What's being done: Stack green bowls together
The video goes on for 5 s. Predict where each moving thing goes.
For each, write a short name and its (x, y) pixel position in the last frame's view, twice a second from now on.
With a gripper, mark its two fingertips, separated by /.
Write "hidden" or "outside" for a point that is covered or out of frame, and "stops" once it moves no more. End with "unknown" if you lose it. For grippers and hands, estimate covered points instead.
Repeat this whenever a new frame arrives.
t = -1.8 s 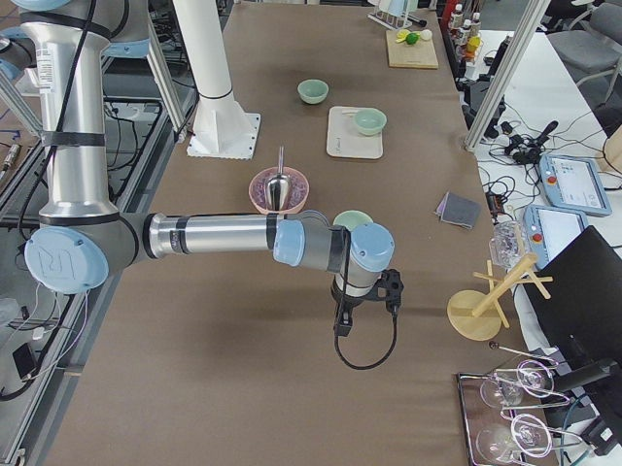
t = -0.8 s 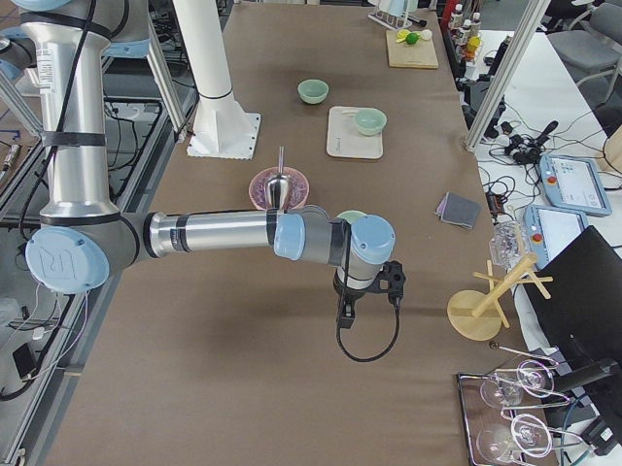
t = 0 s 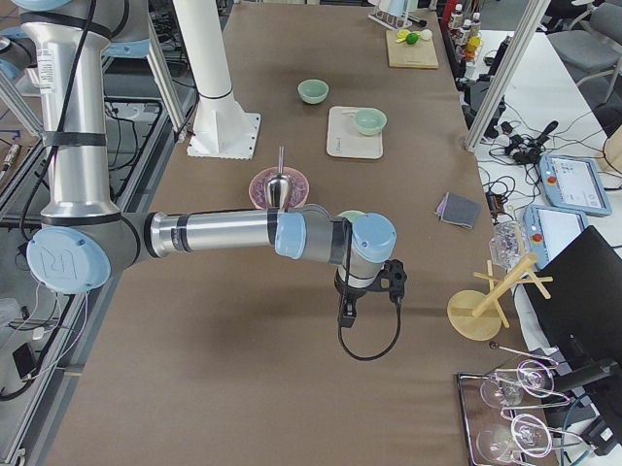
robot's left gripper: outside outside outside outside outside outside/(362, 3) (361, 9)/(364, 15) (354, 23)/(356, 30) (339, 43)/(341, 51) (328, 64)/(329, 74) (322, 74)/(323, 83)
robot's right gripper: (343, 285)/(342, 320) (345, 284)/(344, 318) (346, 283)/(345, 317) (348, 282)/(348, 316) (361, 270)/(363, 303) (375, 248)/(378, 279) (380, 227)/(383, 255) (378, 216)/(381, 242) (376, 206)/(377, 230) stops

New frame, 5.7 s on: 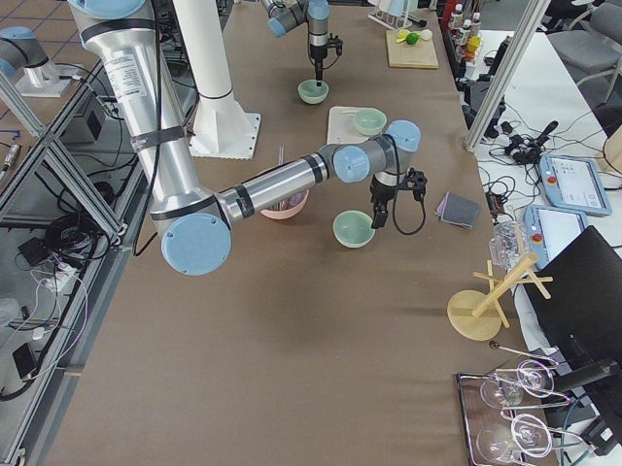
green bowl: (313, 91) (313, 92) (313, 92) (313, 92) (313, 90) (314, 88) (320, 85) (331, 82) (341, 83) (347, 88) (352, 92)
robot's left gripper: (318, 79)/(318, 86) (317, 80)/(317, 85) (317, 81)/(317, 85) (316, 81)/(316, 85) (315, 83)/(315, 84) (313, 80)/(313, 80) (319, 74)/(319, 75) (331, 70)/(331, 71) (339, 72)/(339, 72) (345, 78)/(345, 79) (348, 81)/(348, 81)
robot's right gripper: (374, 204)/(374, 227) (373, 203)/(374, 226) (373, 203)/(374, 226) (373, 202)/(374, 225) (373, 201)/(374, 224) (373, 201)/(374, 224) (373, 202)/(374, 225) (372, 217)/(375, 240) (361, 234)/(364, 257) (356, 236)/(359, 259) (355, 239)/(358, 256)

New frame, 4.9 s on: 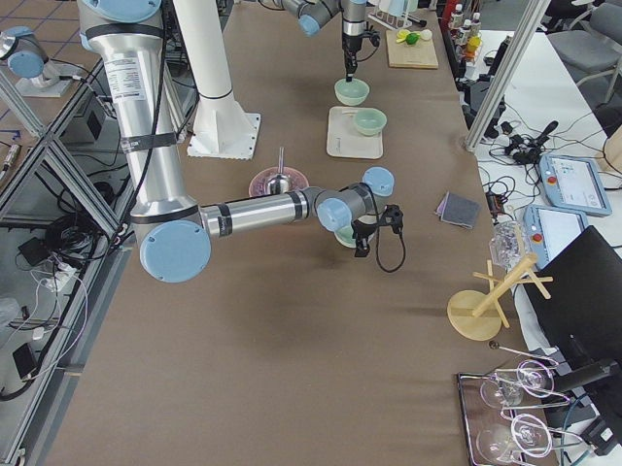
green bowl: (352, 92) (353, 93) (354, 95) (358, 99) (363, 102) (368, 106) (373, 109) (374, 110) stops
green bowl: (354, 229) (353, 228) (352, 226) (356, 216) (360, 210) (363, 206) (366, 202) stops
robot's left gripper: (348, 81)/(348, 81) (349, 82)/(349, 82) (350, 84)/(351, 85) (353, 87)/(353, 88) (358, 92)/(358, 92) (365, 94)/(366, 95) (369, 97)/(369, 98) (369, 99)/(370, 99) stops
robot's right gripper: (355, 236)/(358, 257) (355, 246)/(355, 248) (354, 242)/(354, 243) (357, 231)/(357, 232) (361, 226)/(361, 227) (366, 221)/(366, 222) stops

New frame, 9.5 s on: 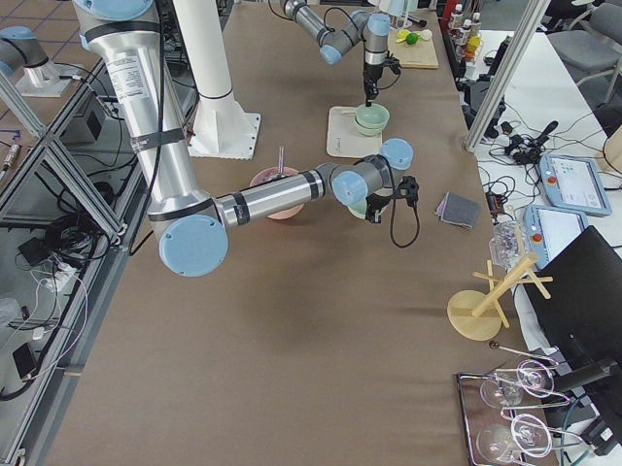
green bowl: (366, 202) (366, 202) (366, 202) (366, 202) (367, 200) (369, 192) (370, 184) (372, 164) (374, 134) (373, 113) (370, 100)
robot's left gripper: (367, 105)/(367, 106) (367, 106)/(368, 106) (368, 106)/(368, 106) (367, 106)/(368, 107) (368, 106)/(368, 107) (367, 102)/(371, 109) (370, 87)/(376, 96) (370, 62)/(375, 71) (366, 42)/(369, 50) (363, 35)/(365, 43) (364, 33)/(365, 42)
robot's right gripper: (368, 217)/(368, 218) (368, 217)/(368, 218) (368, 217)/(368, 218) (368, 217)/(368, 219) (368, 218)/(368, 219) (368, 217)/(368, 218) (371, 204)/(371, 205) (380, 176)/(380, 178) (378, 144)/(378, 145) (370, 118)/(370, 119) (367, 105)/(367, 106)

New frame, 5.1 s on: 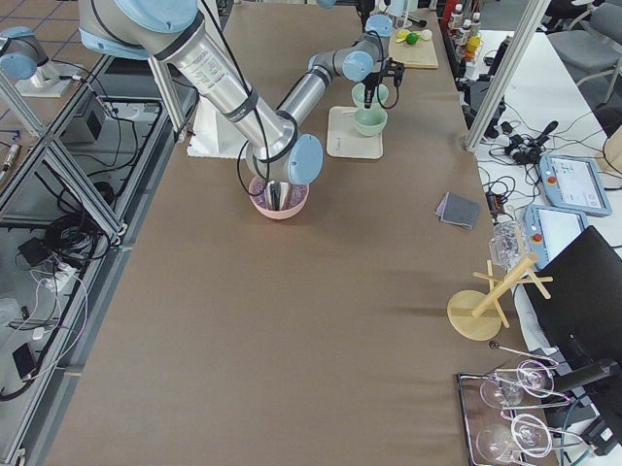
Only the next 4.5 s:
green bowl: (369, 96) (369, 101) (369, 105) (368, 110) (369, 112) stops
robot's right gripper: (367, 106)/(367, 107) (365, 112)/(365, 113) (364, 116)/(363, 117) (365, 120)/(365, 121) (366, 123)/(366, 123) stops

